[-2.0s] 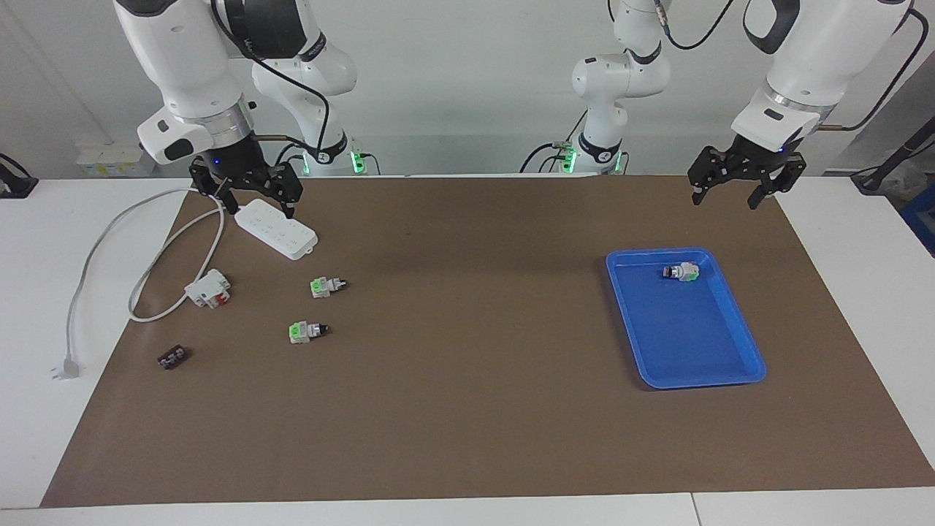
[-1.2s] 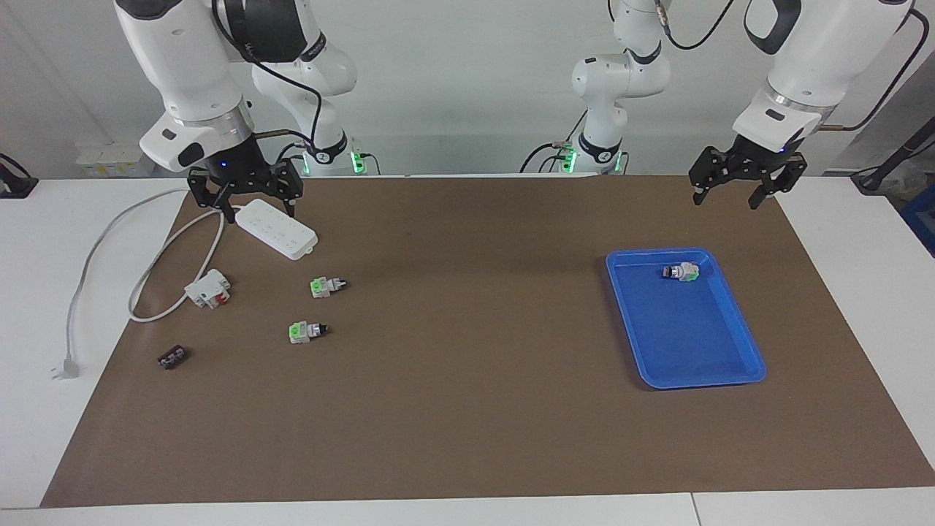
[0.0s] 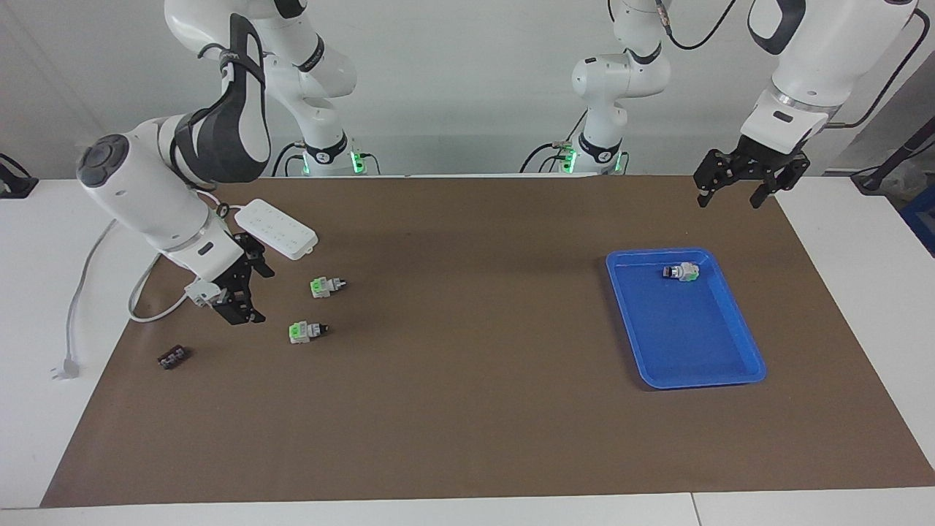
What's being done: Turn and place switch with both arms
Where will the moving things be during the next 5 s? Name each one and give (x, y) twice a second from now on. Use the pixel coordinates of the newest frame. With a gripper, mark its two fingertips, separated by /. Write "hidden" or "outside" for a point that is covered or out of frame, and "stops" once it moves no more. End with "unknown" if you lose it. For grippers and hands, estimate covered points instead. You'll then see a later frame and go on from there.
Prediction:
green and white rotary switch: (307, 332) (307, 332) (307, 332) (307, 332) (307, 332) (309, 323) (332, 304) (394, 270) (460, 244) (502, 228) (513, 219)
robot's left gripper: (705, 203)/(754, 203) (709, 205)/(757, 205) (709, 205)/(758, 205) (708, 206)/(757, 205) (706, 207)/(754, 206) (699, 206)/(746, 206) (685, 202)/(732, 203) (651, 197)/(695, 201) (616, 194)/(649, 200) (571, 193)/(598, 207) (553, 198)/(575, 215)
robot's right gripper: (262, 320)/(270, 279) (289, 335)/(288, 297) (296, 342)/(293, 306) (300, 344)/(297, 310) (301, 345)/(299, 312) (305, 336)/(304, 318) (327, 320)/(325, 305) (396, 282)/(392, 267) (458, 260)/(454, 245) (504, 244)/(500, 229) (514, 234)/(510, 219)

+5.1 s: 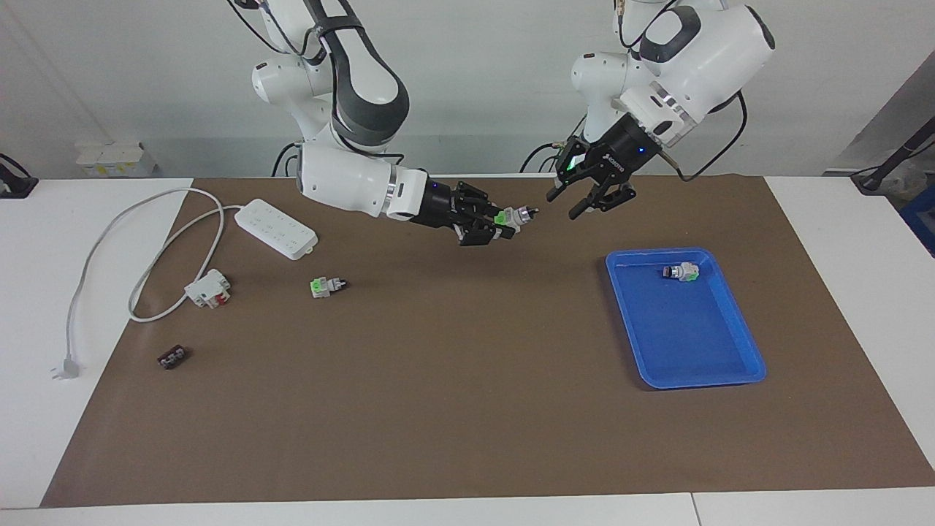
robot's left gripper: (550, 199)/(570, 215) (533, 196)/(550, 212) (526, 194)/(538, 206) (531, 199)/(535, 203) (530, 199)/(535, 202) (529, 199)/(533, 201) (528, 199)/(531, 200) (525, 198)/(526, 198) (524, 198)/(525, 196) (525, 199)/(526, 197) (538, 207)/(539, 205)

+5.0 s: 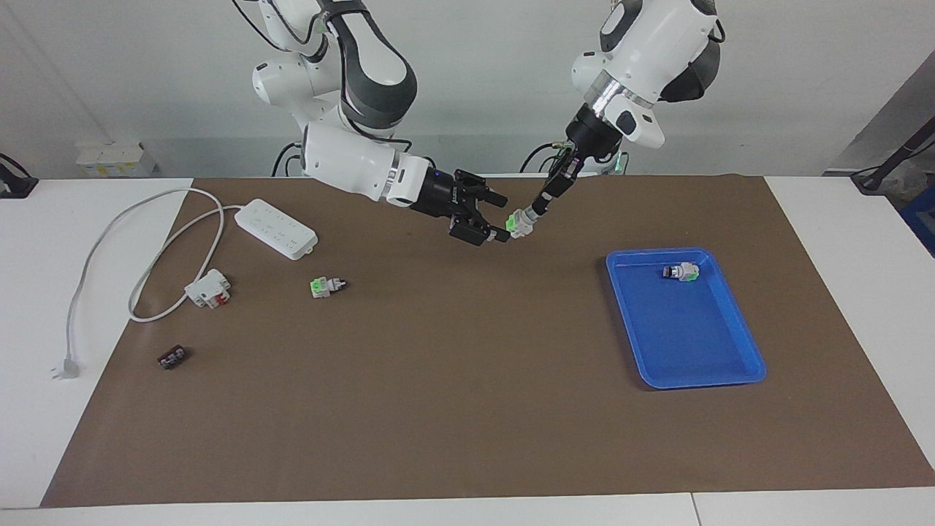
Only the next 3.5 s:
green and white rotary switch: (523, 221) (604, 249) (662, 254) (653, 260) (653, 278) stops
robot's left gripper: (538, 207)/(539, 205) (618, 236)/(619, 234) (675, 242)/(678, 240) (662, 250)/(666, 249) (664, 255)/(681, 253) (680, 241)/(710, 238) (687, 189)/(728, 185) (683, 185)/(734, 182)
robot's right gripper: (510, 236)/(508, 204) (488, 252)/(489, 218) (418, 271)/(425, 240) (339, 283)/(361, 248) (277, 286)/(328, 258) (226, 271)/(287, 256) (227, 219)/(282, 215) (223, 213)/(276, 216)

